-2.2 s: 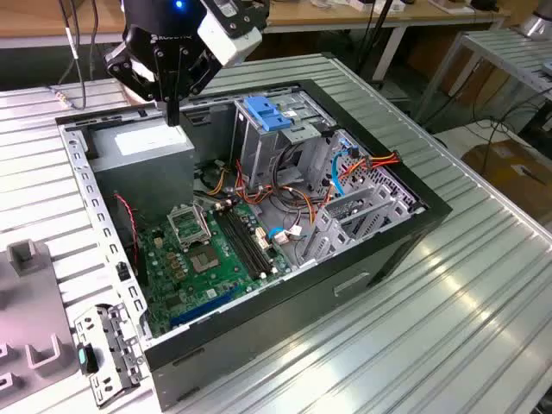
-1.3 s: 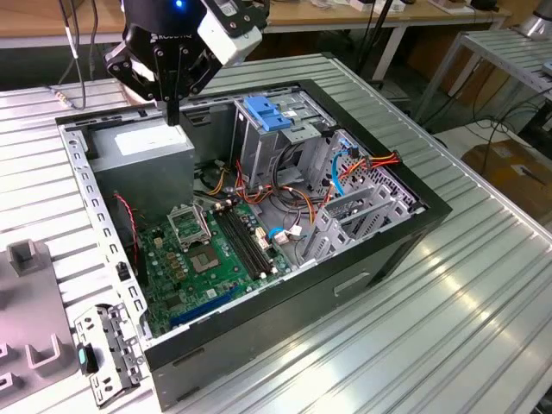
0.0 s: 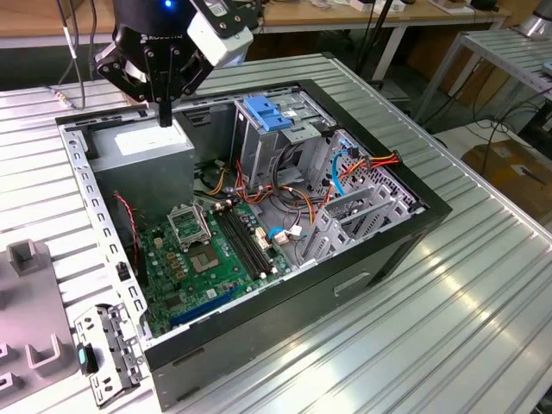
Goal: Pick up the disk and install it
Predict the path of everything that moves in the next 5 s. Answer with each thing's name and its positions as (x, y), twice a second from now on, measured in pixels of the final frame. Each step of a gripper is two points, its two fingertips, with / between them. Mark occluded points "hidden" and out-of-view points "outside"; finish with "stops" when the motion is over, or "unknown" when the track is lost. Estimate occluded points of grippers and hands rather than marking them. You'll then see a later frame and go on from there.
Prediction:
gripper: (168, 124)/(168, 124) (165, 125)/(164, 125) (162, 126)/(161, 126) (158, 126)/(158, 126) (154, 127)/(153, 127) (149, 128)/(149, 128) (145, 129)/(144, 129) (141, 130)/(141, 130) (136, 131)/(135, 131) (131, 132)/(131, 132) (128, 133)/(127, 133)

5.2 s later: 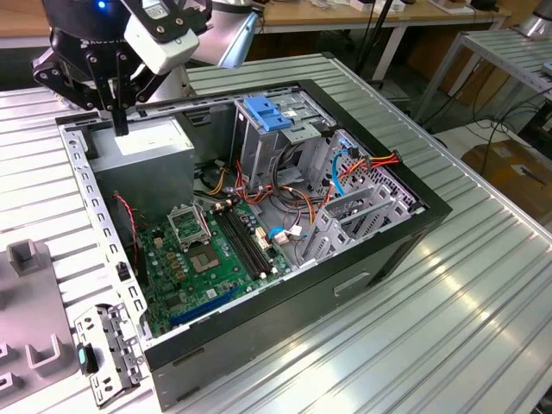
gripper: (125, 134)/(124, 134) (119, 135)/(119, 135) (114, 136)/(113, 136) (106, 138)/(106, 138) (102, 139)/(101, 139) (102, 139)/(101, 139) (100, 139)/(99, 139) (93, 141)/(92, 141) (81, 143)/(81, 143) (67, 146)/(66, 147) (54, 149)/(53, 149)

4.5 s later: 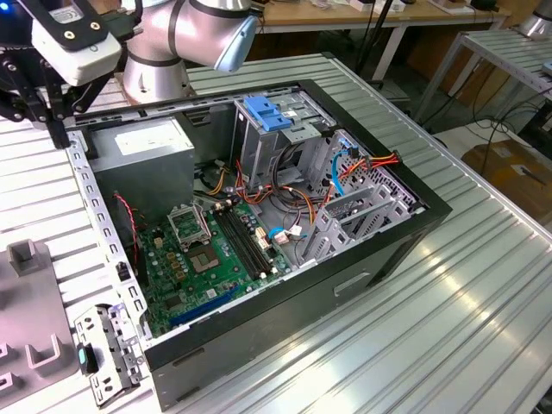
gripper: (67, 146)/(66, 147) (54, 149)/(53, 149) (40, 152)/(40, 152) (22, 156)/(21, 156) (5, 160)/(4, 160) outside outside outside outside outside outside

